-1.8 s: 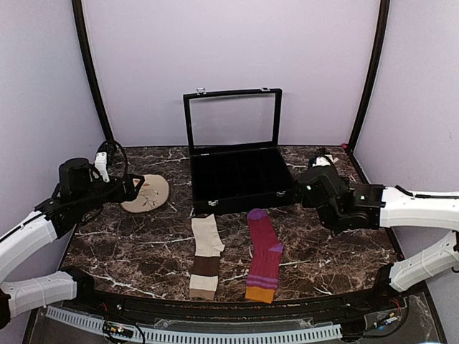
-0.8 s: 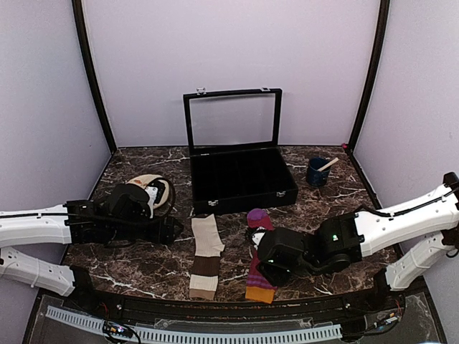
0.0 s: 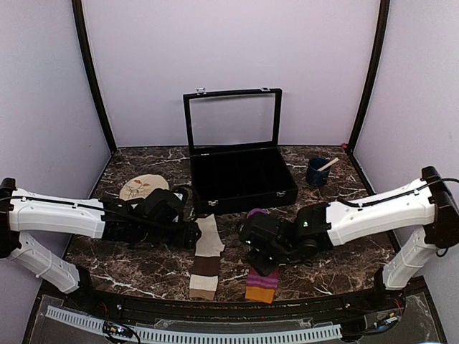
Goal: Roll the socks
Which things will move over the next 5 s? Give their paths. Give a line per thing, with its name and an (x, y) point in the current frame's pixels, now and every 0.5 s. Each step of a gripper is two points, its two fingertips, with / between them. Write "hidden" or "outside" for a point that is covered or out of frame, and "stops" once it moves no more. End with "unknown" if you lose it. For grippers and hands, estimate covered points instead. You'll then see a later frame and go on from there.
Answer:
black case with glass lid: (240, 165) (240, 165) (240, 163) (238, 157) (237, 152) stops
robot's left gripper: (177, 229)/(200, 233) (179, 217)/(201, 218) (180, 209)/(201, 208) (180, 200)/(200, 197) (178, 196)/(198, 193) (173, 192)/(193, 189) (170, 216)/(190, 216) (158, 227)/(178, 224) (151, 231)/(171, 226) (146, 232)/(166, 226) (144, 232)/(164, 226)
robot's right gripper: (250, 262)/(263, 249) (240, 218)/(250, 212) (241, 207)/(248, 204) (237, 198)/(244, 195) (240, 188)/(248, 185) (238, 192)/(257, 184) (242, 246)/(261, 229) (227, 294)/(239, 269) (210, 301)/(216, 275) (207, 305)/(211, 281) (206, 299)/(210, 277)

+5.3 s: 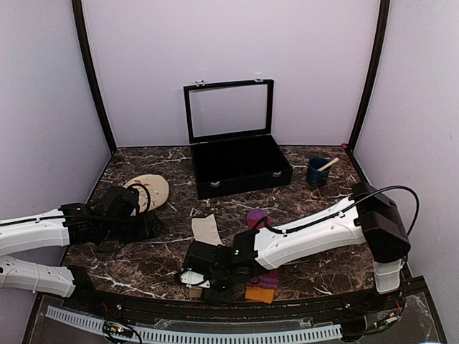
cream and brown sock: (206, 257) (206, 258) (207, 261) (206, 260) (206, 254) (207, 249) stops
robot's left gripper: (143, 231)/(163, 225) (141, 230)/(161, 224) (140, 230)/(161, 224) (142, 228)/(162, 222) (143, 226)/(163, 221) (150, 229)/(170, 223) (157, 233)/(176, 228) (165, 231)/(185, 228) (174, 234)/(194, 231) (178, 233)/(198, 232) (190, 225)/(210, 228)
robot's right gripper: (207, 300)/(210, 281) (208, 297)/(209, 290) (210, 296)/(210, 295) (203, 296)/(204, 295) (197, 265)/(197, 264) (214, 232)/(215, 231) (213, 229)/(213, 229) (213, 231)/(214, 230) (214, 233)/(218, 227) (216, 232)/(223, 223) (220, 232)/(228, 224)

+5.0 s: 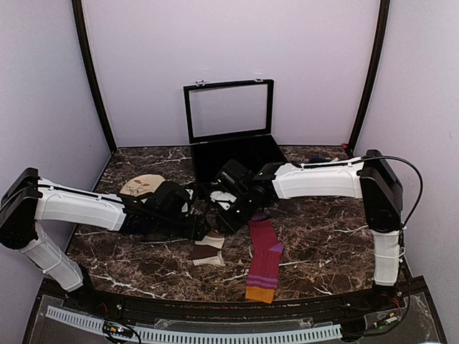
robot's left gripper: (190, 225)/(210, 229) (195, 224)/(210, 229) (190, 228)/(204, 232) (188, 231)/(201, 234) (188, 238)/(199, 241) (190, 240)/(201, 242) (192, 242)/(203, 244) (199, 232)/(210, 234) (196, 225)/(206, 226) (205, 227)/(213, 228) (206, 232)/(214, 232)
robot's right gripper: (219, 231)/(228, 224) (219, 233)/(226, 229) (219, 235)/(224, 231) (221, 239)/(224, 237) (218, 233)/(219, 232) (215, 230)/(216, 229) (213, 233)/(221, 226) (222, 238)/(231, 230) (220, 261)/(228, 253) (210, 263)/(218, 255) (211, 268)/(218, 261)

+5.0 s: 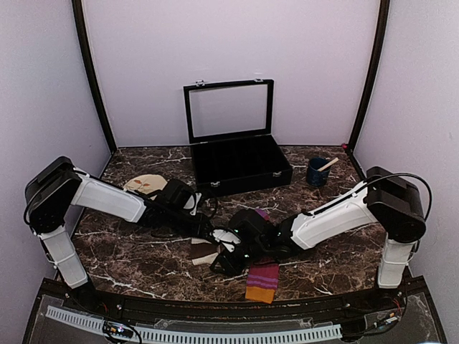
robot's right gripper: (211, 270)/(217, 262) (214, 273)/(215, 272) (215, 274)/(216, 274) (221, 276)/(226, 270) (210, 262)/(211, 262) (198, 249)/(198, 249) (197, 250)/(197, 250) (198, 245)/(198, 245) (200, 248)/(200, 248) (204, 258)/(204, 258) (207, 266)/(207, 266)

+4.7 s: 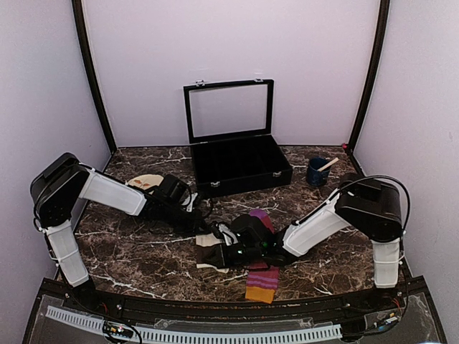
cream and brown sock: (211, 249) (212, 249) (205, 244) (204, 242) (203, 242) (203, 242) (203, 242) (197, 246) stops
robot's left gripper: (208, 232)/(209, 232) (209, 232)/(211, 231) (204, 228)/(213, 228) (192, 220)/(205, 220) (160, 227)/(172, 226) (154, 230)/(165, 228) (154, 230)/(165, 228) (153, 230)/(165, 229) (165, 240)/(177, 242) (174, 250)/(184, 256) (187, 260)/(197, 270)
robot's right gripper: (205, 261)/(205, 261) (208, 268)/(209, 268) (213, 269)/(218, 267) (210, 269)/(220, 260) (218, 268)/(224, 255) (216, 270)/(219, 258) (214, 265)/(215, 264) (205, 271)/(205, 271) (204, 266)/(205, 266) stops

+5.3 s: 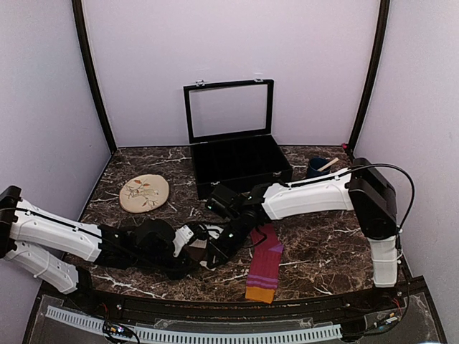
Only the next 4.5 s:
cream and brown sock: (199, 248) (202, 249) (205, 250) (206, 251) (206, 252) (208, 254) (210, 257) (211, 255) (207, 256) (205, 257)
robot's left gripper: (190, 255)/(199, 266) (194, 257)/(202, 268) (199, 258)/(206, 269) (200, 262)/(204, 269) (201, 264)/(203, 267) (203, 270)/(204, 271) (204, 273)/(204, 274) (207, 265)/(208, 266) (201, 267)/(202, 268) (199, 269)/(199, 269)
robot's right gripper: (209, 266)/(209, 266) (214, 266)/(214, 266) (217, 265)/(217, 265) (216, 264)/(217, 264) (217, 264)/(217, 264) (219, 265)/(221, 264) (225, 260)/(230, 258) (234, 249)/(240, 246) (238, 249)/(243, 245) (225, 257)/(231, 249)

